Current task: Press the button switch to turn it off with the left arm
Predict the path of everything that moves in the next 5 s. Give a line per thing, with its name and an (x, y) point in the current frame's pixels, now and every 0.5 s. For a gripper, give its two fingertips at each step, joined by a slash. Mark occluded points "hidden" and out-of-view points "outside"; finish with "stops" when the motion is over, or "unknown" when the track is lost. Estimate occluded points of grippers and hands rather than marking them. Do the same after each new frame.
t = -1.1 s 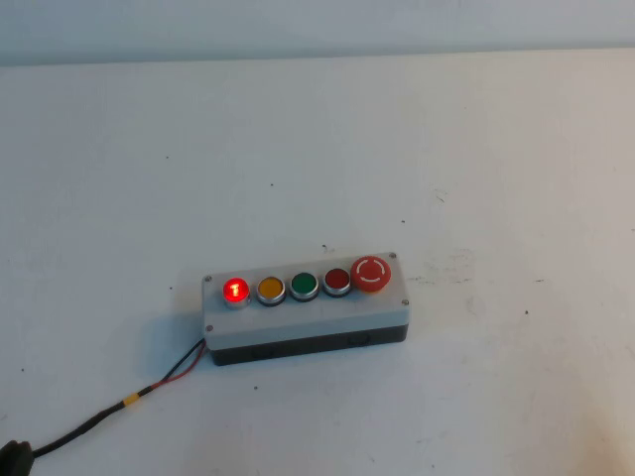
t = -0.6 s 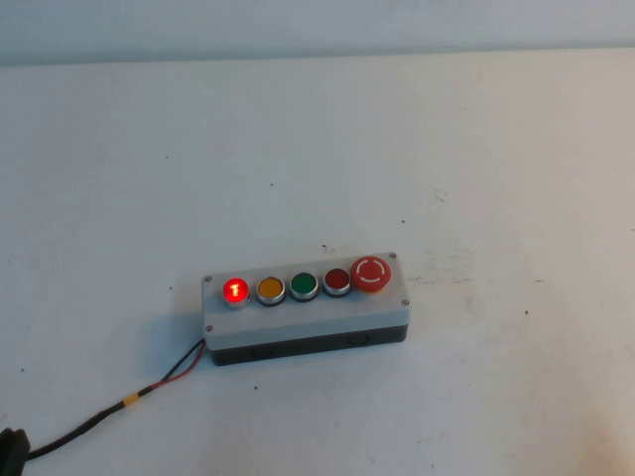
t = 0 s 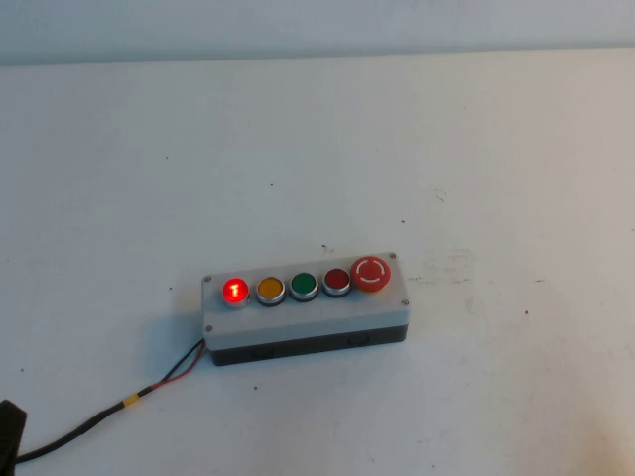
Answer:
robot's left gripper: (13, 415)/(13, 415) (23, 398)/(23, 398) (162, 301)/(162, 301) (243, 269)/(243, 269) (242, 274)/(242, 274) (239, 289)/(239, 289) (244, 297)/(244, 297) (230, 237)/(230, 237) (127, 283)/(127, 284) (64, 326)/(64, 326) outside

